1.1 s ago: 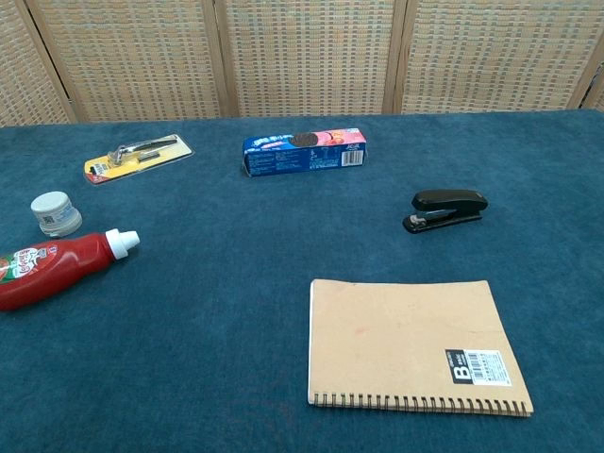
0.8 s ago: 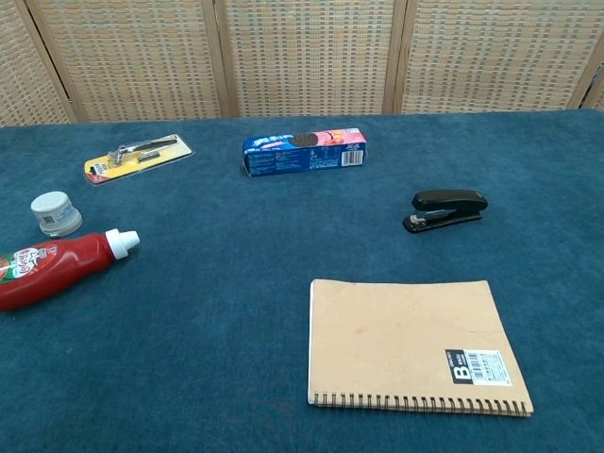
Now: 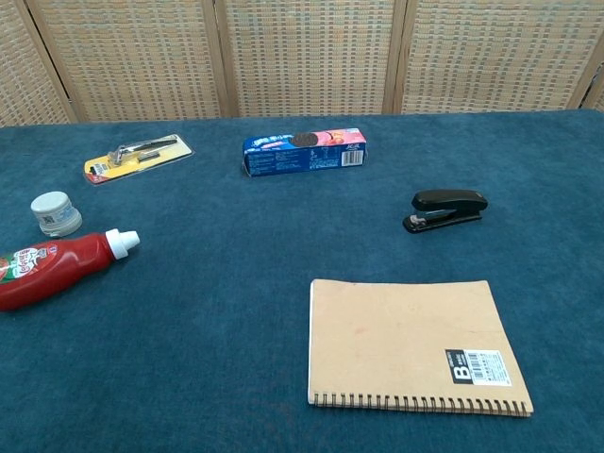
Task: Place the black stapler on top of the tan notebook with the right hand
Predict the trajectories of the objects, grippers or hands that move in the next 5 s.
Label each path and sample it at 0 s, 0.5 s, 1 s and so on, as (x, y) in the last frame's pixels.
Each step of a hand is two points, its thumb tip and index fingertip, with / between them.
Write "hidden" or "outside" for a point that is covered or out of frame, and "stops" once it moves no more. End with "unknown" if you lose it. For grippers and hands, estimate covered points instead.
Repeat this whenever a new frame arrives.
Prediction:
black stapler: (445, 210) (445, 210) (445, 210) (445, 210) (445, 210) (448, 213) (447, 222) (444, 234) (426, 292) (419, 335) (416, 334)
right robot hand: outside outside (538, 195)/(495, 125) (488, 209)/(460, 160) (476, 221)/(450, 178) (459, 226)/(447, 196) (453, 237)/(446, 209) (452, 253)/(445, 223) (439, 312)/(423, 280) (450, 356)/(419, 322) (441, 353)/(412, 321)

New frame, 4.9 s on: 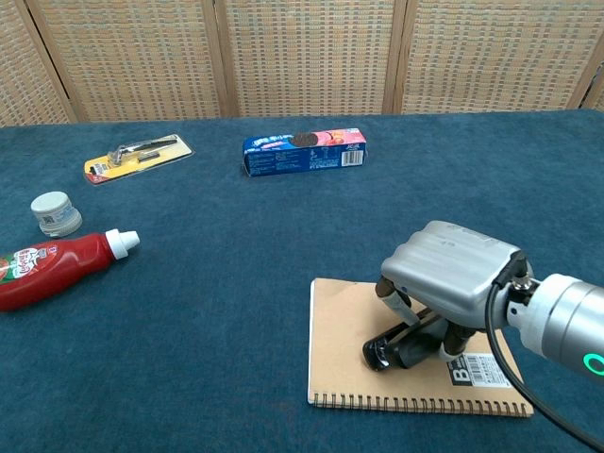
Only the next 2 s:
right robot hand: (444, 355)/(415, 324) (433, 346)/(400, 309) (428, 336)/(367, 279) (482, 260)/(412, 176) (602, 247)/(544, 143)

